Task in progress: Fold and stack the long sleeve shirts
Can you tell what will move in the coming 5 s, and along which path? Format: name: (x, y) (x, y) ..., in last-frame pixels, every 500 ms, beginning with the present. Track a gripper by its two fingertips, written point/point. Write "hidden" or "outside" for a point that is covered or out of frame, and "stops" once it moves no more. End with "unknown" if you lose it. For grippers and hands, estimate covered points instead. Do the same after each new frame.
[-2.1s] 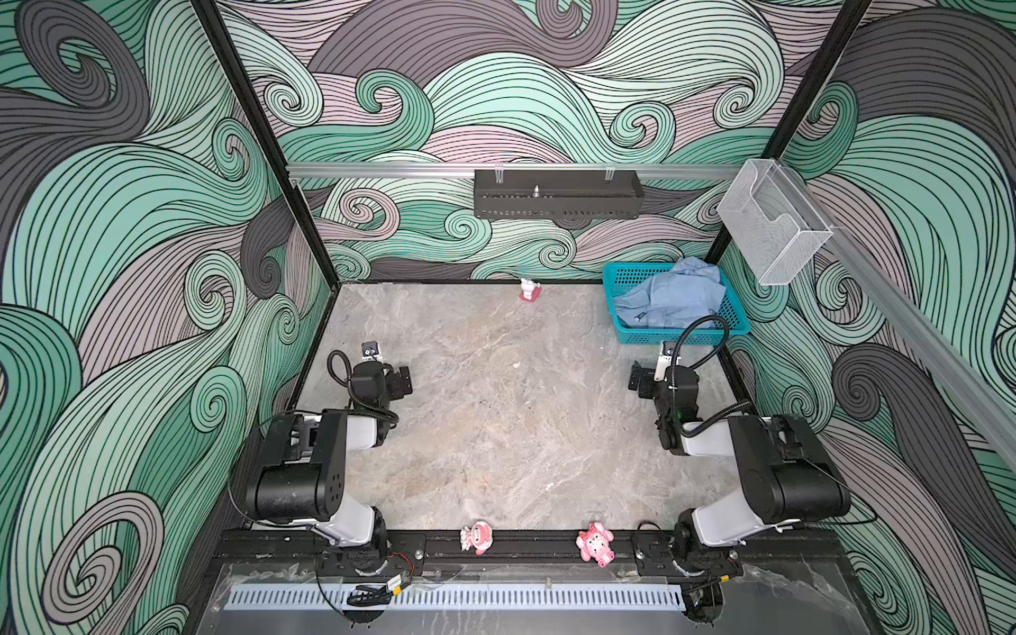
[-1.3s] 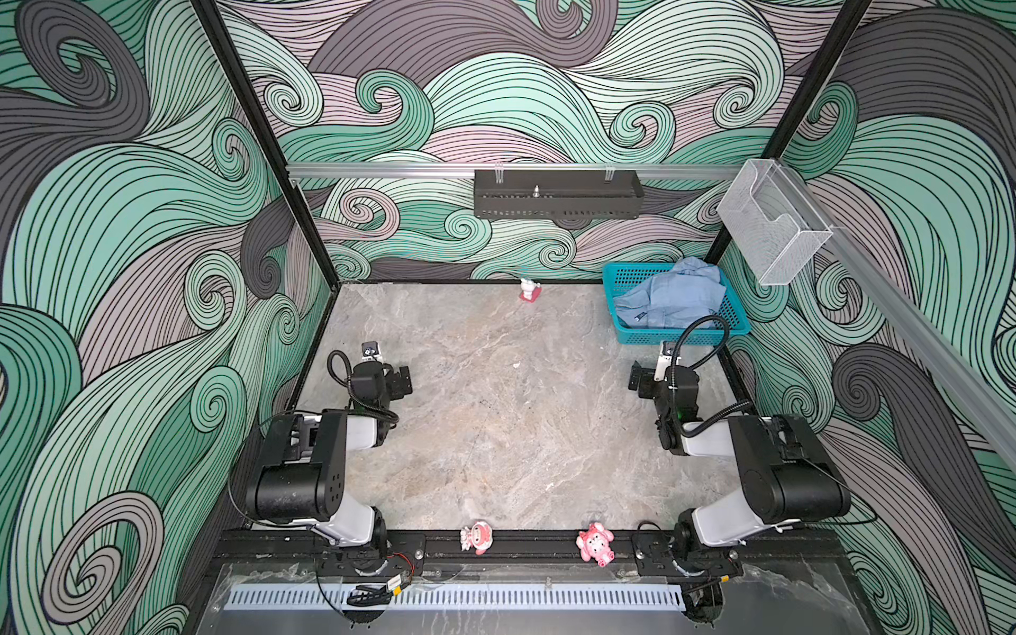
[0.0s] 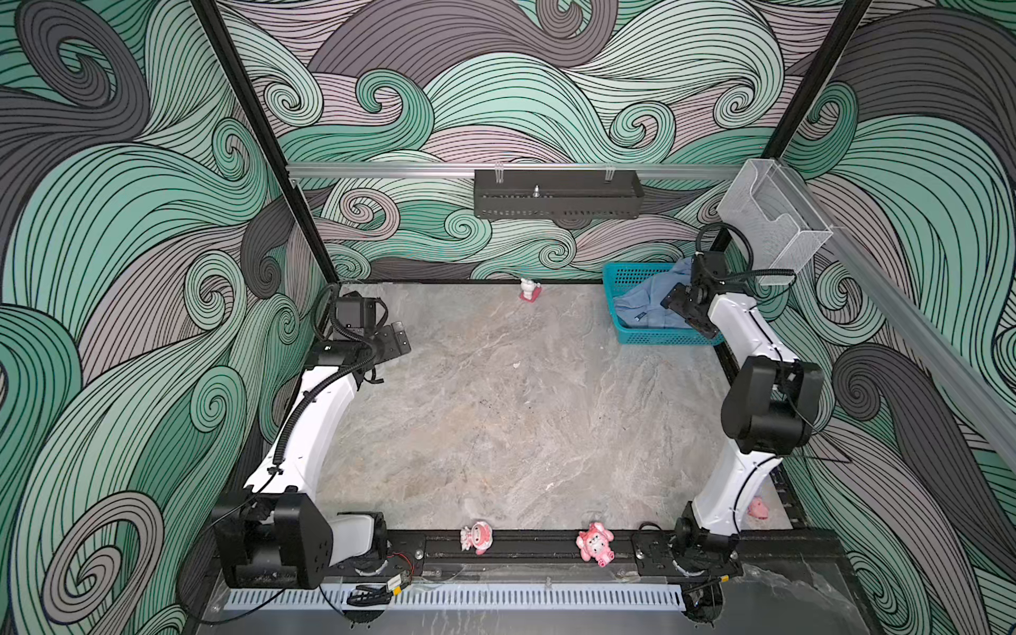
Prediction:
light blue long sleeve shirt: (671, 297) (671, 297) (667, 277) (620, 251) (529, 298) (504, 352) (511, 378) (511, 378) (511, 378) (512, 378) (519, 376)
left gripper: (398, 325)/(410, 349) (408, 314)/(417, 338) (404, 314)/(412, 339) (392, 324)/(399, 353) (391, 347)/(395, 379) (396, 369)/(401, 400) (405, 391)/(410, 418) (421, 397)/(432, 418) (446, 392)/(433, 424) (448, 384)/(433, 413) (456, 384)/(444, 409)
right gripper: (675, 286)/(662, 305) (664, 279)/(656, 297) (664, 256)/(659, 265) (628, 207)/(625, 214) (534, 240)/(533, 246) (520, 303)/(517, 314) (575, 343)/(570, 362) (529, 383)/(535, 410) (486, 384)/(495, 408) (495, 377)/(503, 396) (544, 339)/(545, 350)

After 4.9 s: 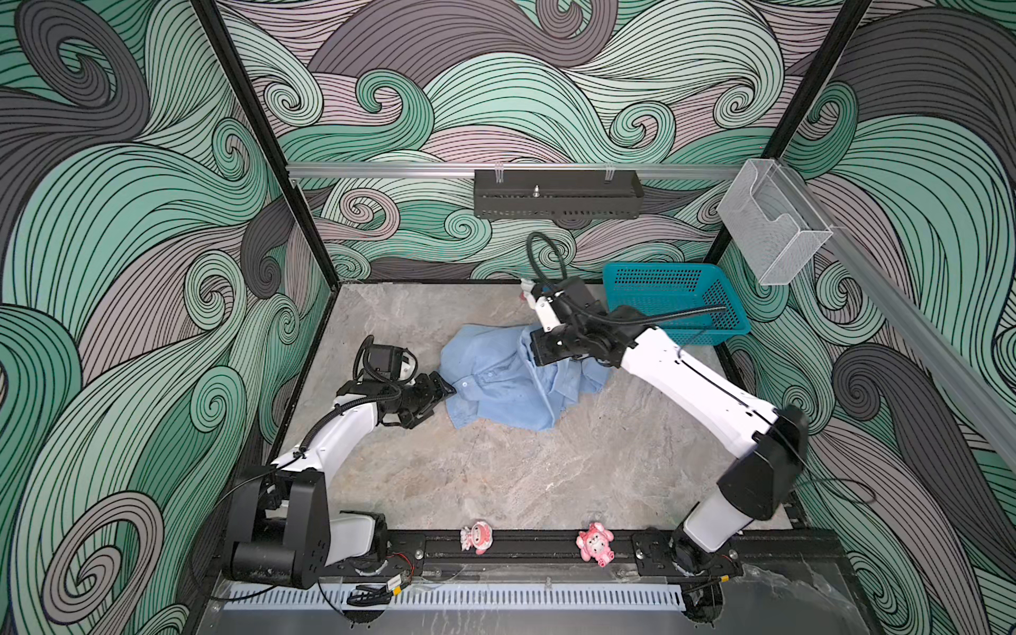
light blue long sleeve shirt: (518, 376) (527, 375) (527, 375) (522, 368) (508, 353) (506, 367) (506, 367) (506, 367) (493, 347) (480, 337) (474, 345)
left gripper: (449, 383)/(437, 410) (484, 387)/(472, 408) (479, 378)/(472, 392) (452, 351)/(450, 357) (419, 310)/(414, 321) (438, 345)/(424, 372) (479, 398)/(479, 420) (499, 414)/(501, 428) (440, 320)/(440, 329) (373, 243)/(373, 252) (343, 221)/(343, 231)
right gripper: (533, 341)/(535, 352) (584, 332)/(584, 338) (591, 335)/(591, 341) (602, 330)/(602, 336) (605, 321)/(605, 328) (598, 329)/(598, 335) (596, 330)/(596, 336) (596, 333)/(596, 340) (597, 353)/(598, 359) (583, 366)/(584, 373) (562, 367)/(562, 373)

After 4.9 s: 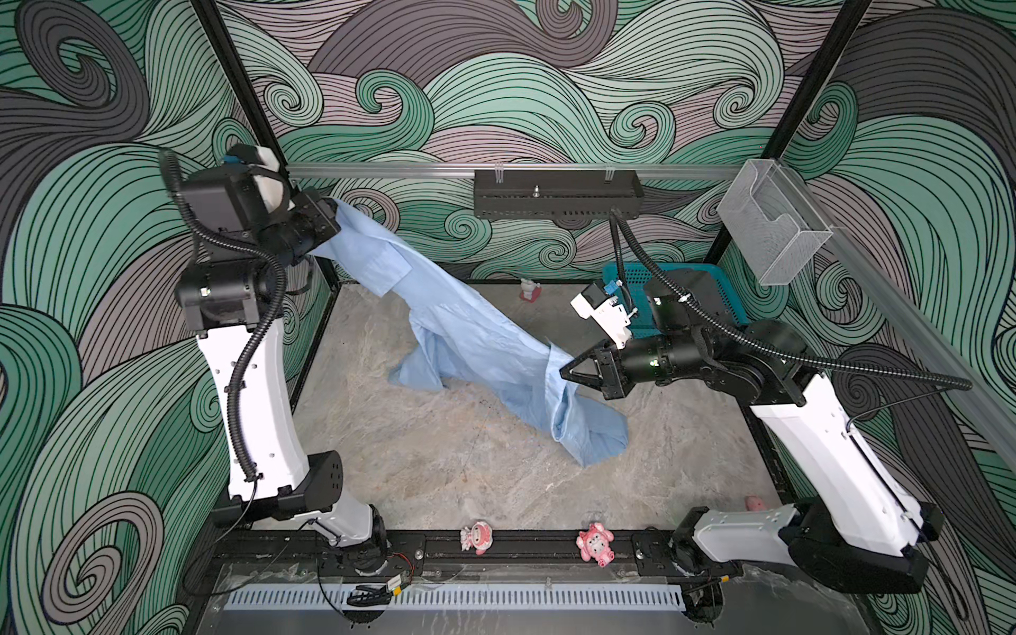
light blue long sleeve shirt: (473, 341) (478, 365) (507, 385) (515, 389) (516, 391) (503, 386) (475, 377) (447, 367) (450, 375) (476, 388) (478, 387)
left gripper: (336, 221)/(336, 230) (388, 224)/(387, 233) (462, 257)/(460, 270) (435, 336)/(424, 361) (410, 385)/(400, 406) (393, 369)/(390, 378) (357, 324)/(355, 333) (321, 278)/(320, 288) (345, 280)/(345, 288) (385, 292)/(378, 311) (373, 335)/(361, 363)
right gripper: (562, 368)/(562, 375) (566, 359)/(566, 365) (594, 365)/(594, 371) (597, 366)/(598, 372) (595, 365)/(597, 371) (595, 359)/(597, 365) (595, 346)/(596, 352) (595, 332)/(596, 339) (596, 336)/(596, 342) (593, 330)/(593, 337) (596, 346)/(588, 369)

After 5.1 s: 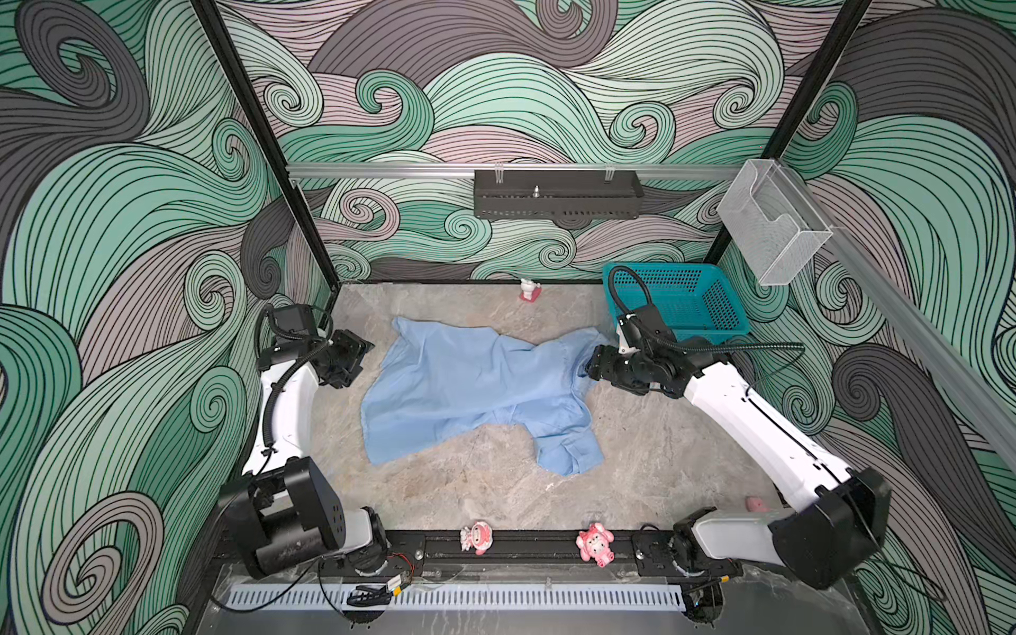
light blue long sleeve shirt: (478, 387) (478, 387) (478, 387) (490, 383) (489, 379) (492, 344) (491, 351) (489, 357) (487, 367) stops
left gripper: (371, 343)/(359, 371) (392, 419)/(376, 454) (403, 434)/(384, 463) (396, 405)/(390, 421) (378, 384)/(376, 391) (358, 306)/(357, 312) (363, 331)/(360, 337) (370, 351)/(366, 358) (380, 380)/(377, 386) stops
right gripper: (597, 349)/(587, 375) (597, 395)/(583, 418) (592, 392)/(577, 415) (585, 402)/(572, 425) (565, 397)/(562, 407) (582, 314)/(582, 320) (588, 335)/(588, 341) (590, 346)/(590, 352) (588, 385)/(582, 409) (560, 414)/(556, 436) (532, 405)/(532, 416)

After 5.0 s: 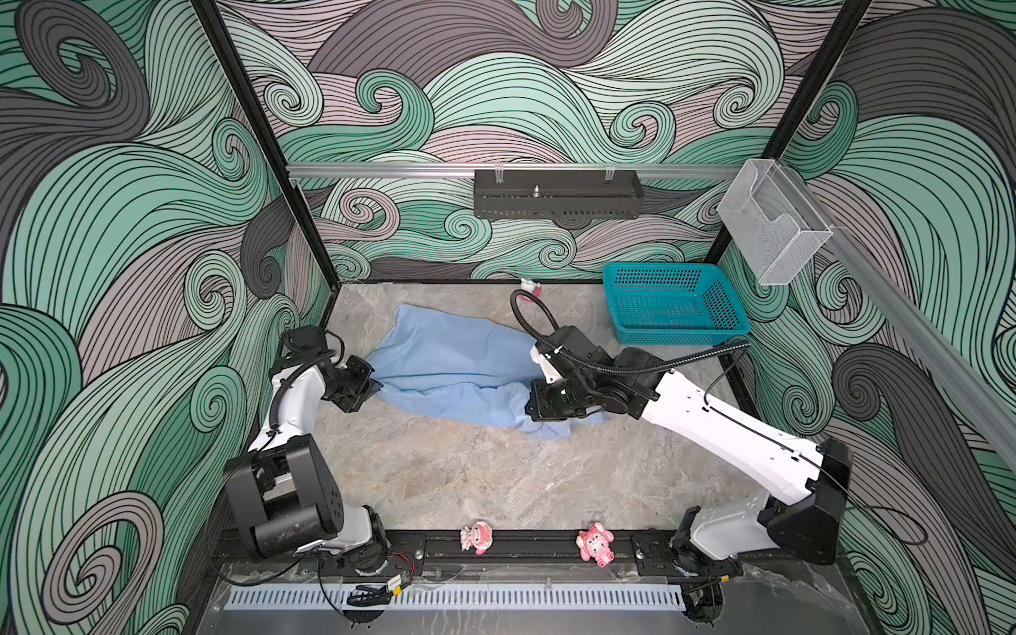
light blue long sleeve shirt: (484, 368) (487, 383) (487, 383) (487, 383) (486, 387) stops
left gripper: (381, 383)/(378, 389) (378, 382)/(375, 388) (375, 390)/(371, 396) (374, 396)/(371, 402) (371, 403)/(366, 416) (367, 410)/(358, 437) (369, 393)/(358, 423) (374, 362)/(363, 392) (379, 332)/(367, 360) (387, 315)/(377, 337) (396, 305)/(390, 318)
right gripper: (530, 405)/(530, 414) (525, 408)/(522, 422) (564, 389)/(559, 415) (547, 389)/(544, 407) (545, 414)/(543, 427) (568, 457)/(567, 480) (575, 437)/(573, 461) (573, 384)/(569, 406) (571, 332)/(566, 352) (568, 315)/(564, 331) (566, 316)/(562, 327)

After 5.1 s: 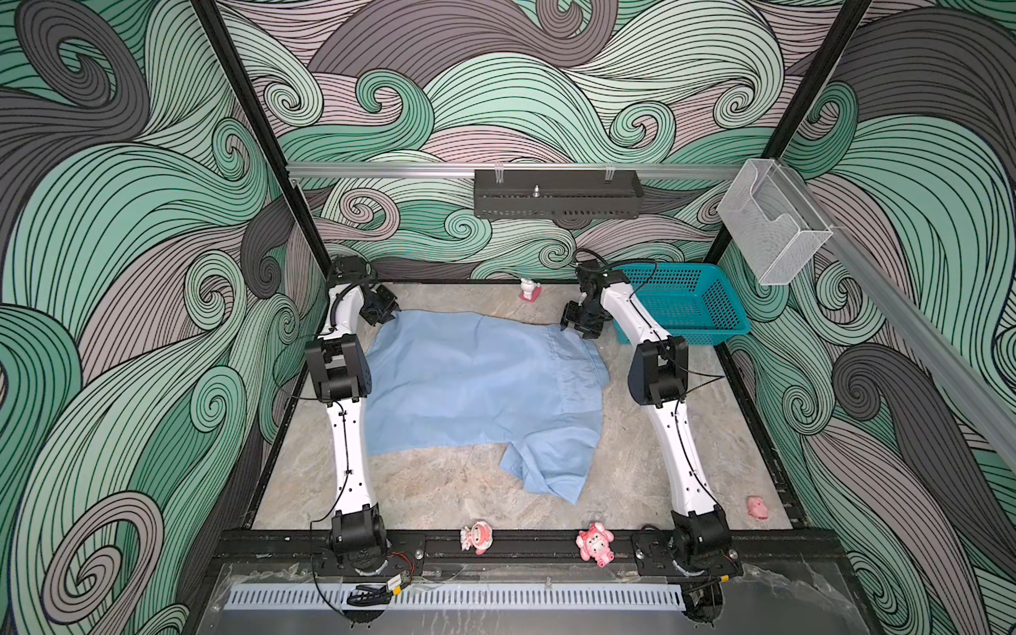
light blue long sleeve shirt: (479, 391) (476, 383) (476, 384) (490, 416) (495, 427) (495, 427) (495, 427) (495, 427) (495, 427) (495, 427) (497, 411)
left gripper: (397, 303)/(392, 316) (388, 291)/(384, 300) (378, 298)/(375, 304) (362, 380)/(359, 387) (360, 406)/(356, 412) (361, 405)/(358, 411) (362, 404)/(359, 410) (362, 402)/(359, 408) (362, 402)/(359, 408) (362, 402)/(359, 408) (357, 387)/(354, 394)
right gripper: (565, 316)/(562, 327) (570, 315)/(568, 324) (577, 327)/(577, 337) (594, 393)/(595, 412) (548, 363)/(548, 387) (509, 344)/(509, 367) (506, 333)/(506, 356) (513, 319)/(513, 343) (508, 346)/(506, 368) (497, 352)/(495, 364) (513, 270)/(513, 279)

